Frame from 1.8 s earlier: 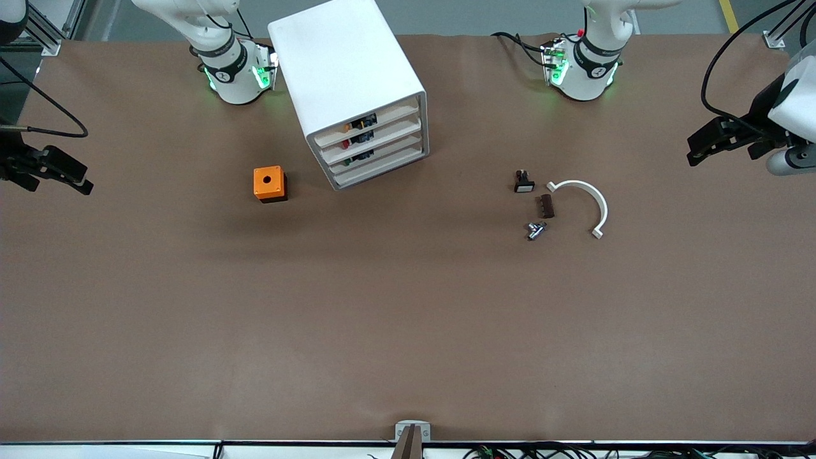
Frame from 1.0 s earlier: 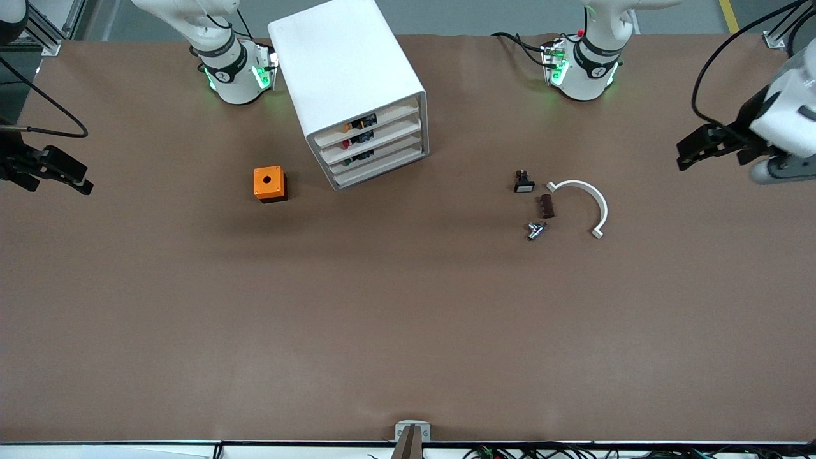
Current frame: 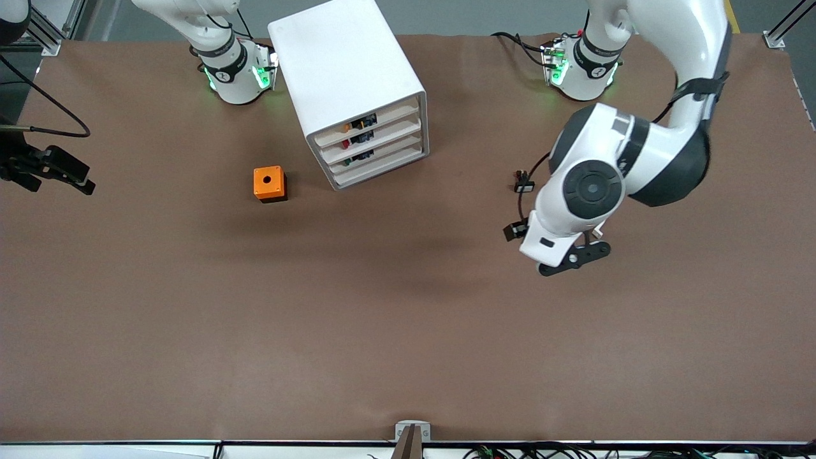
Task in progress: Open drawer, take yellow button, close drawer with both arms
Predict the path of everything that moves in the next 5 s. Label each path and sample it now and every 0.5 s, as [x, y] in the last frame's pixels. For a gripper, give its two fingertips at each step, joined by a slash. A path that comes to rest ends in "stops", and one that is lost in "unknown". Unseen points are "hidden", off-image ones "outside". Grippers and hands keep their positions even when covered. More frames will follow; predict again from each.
white top drawer: [356, 94] [356, 94] [356, 94] [356, 94] [356, 94] [356, 94] [356, 94] [356, 94] [359, 101] [369, 126] [376, 147]
yellow push button with black and blue body: [361, 124] [361, 124] [361, 124] [361, 124] [361, 124] [361, 124] [361, 124] [361, 124] [364, 129] [374, 155] [381, 176]
robot's left gripper: [516, 231]/[555, 216] [474, 222]/[503, 196] [454, 207]/[470, 173] [439, 188]/[447, 152] [412, 171]/[411, 140] [394, 156]/[387, 134] [389, 137]/[383, 120] [387, 122]/[384, 112] [390, 124]/[388, 120] [410, 167]/[409, 164] [407, 182]/[405, 171]

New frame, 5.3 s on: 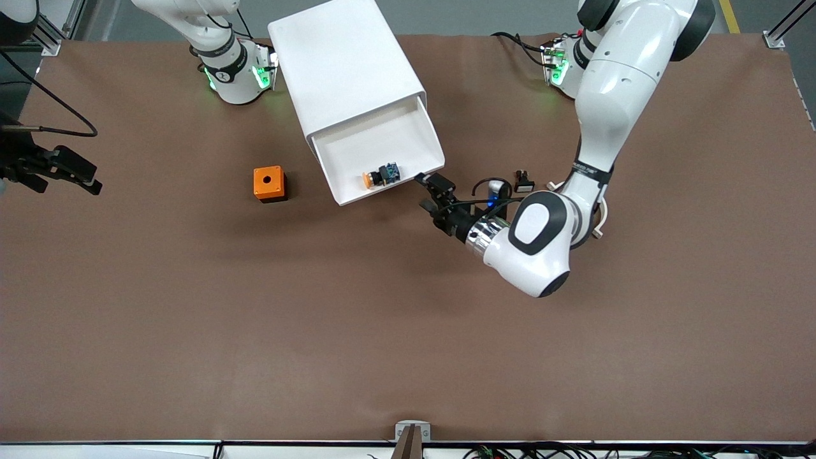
robot's left gripper: [422, 199]/[417, 176] [461, 225]/[457, 194] [509, 242]/[507, 207] [527, 250]/[533, 211] [547, 255]/[563, 219] [545, 253]/[568, 220] [533, 255]/[557, 223] [513, 261]/[537, 231] [489, 255]/[515, 227] [465, 242]/[490, 213] [432, 219]/[461, 195]
robot's right gripper: [47, 188]/[97, 190] [63, 189]/[112, 191] [98, 183]/[143, 194] [152, 178]/[190, 196] [208, 179]/[242, 202] [247, 183]/[276, 210] [286, 183]/[311, 212] [334, 176]/[357, 205] [359, 164]/[383, 192] [369, 158]/[391, 185] [378, 168]/[388, 180]

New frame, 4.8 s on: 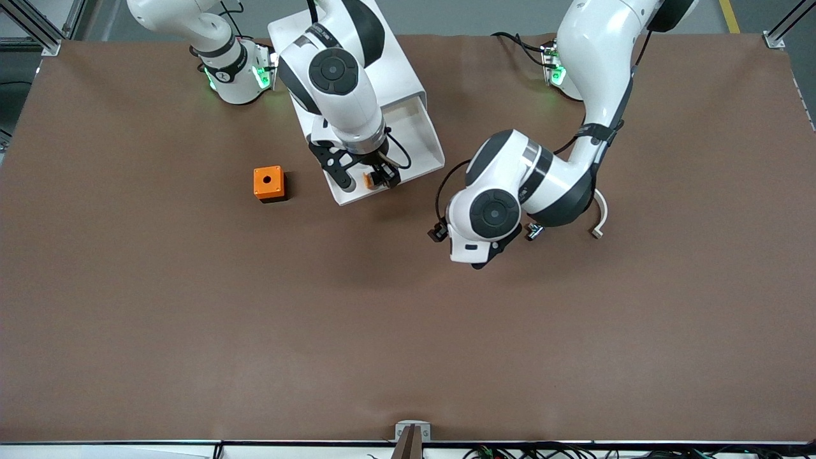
white top drawer: [376, 147] [376, 147] [376, 147] [373, 139] [366, 122] [360, 104] [356, 94] stops
yellow push button with black and blue body: [381, 176] [375, 180] [339, 197] [279, 227] [239, 253] [199, 278] [177, 293] stops
robot's left gripper: [439, 225]/[467, 198] [429, 219]/[462, 199] [410, 211]/[444, 194] [383, 180]/[417, 168] [375, 160]/[409, 149] [364, 145]/[398, 136] [389, 183]/[424, 170] [484, 242]/[521, 221] [562, 245]/[601, 224] [624, 217]/[669, 201] [630, 198]/[677, 182]
robot's right gripper: [373, 162]/[391, 183] [378, 169]/[388, 180] [339, 189]/[350, 200] [257, 224]/[271, 232] [183, 253]/[198, 257] [166, 281]/[180, 282] [172, 292]/[185, 291] [174, 294]/[187, 292] [154, 300]/[184, 297] [108, 290]/[145, 286] [69, 263]/[112, 256]

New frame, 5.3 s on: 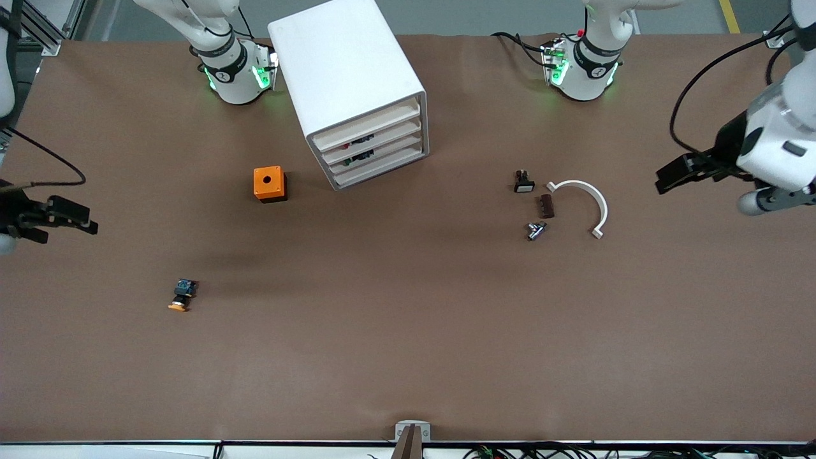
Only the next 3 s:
robot's left gripper: [660, 189]/[710, 177] [687, 158]/[740, 150] [692, 156]/[746, 150] [700, 158]/[755, 151] [699, 154]/[754, 147] [693, 151]/[748, 145] [693, 147]/[747, 141]
robot's right gripper: [47, 238]/[94, 229] [37, 206]/[86, 197] [44, 196]/[92, 195] [47, 187]/[95, 187] [49, 186]/[99, 186] stops

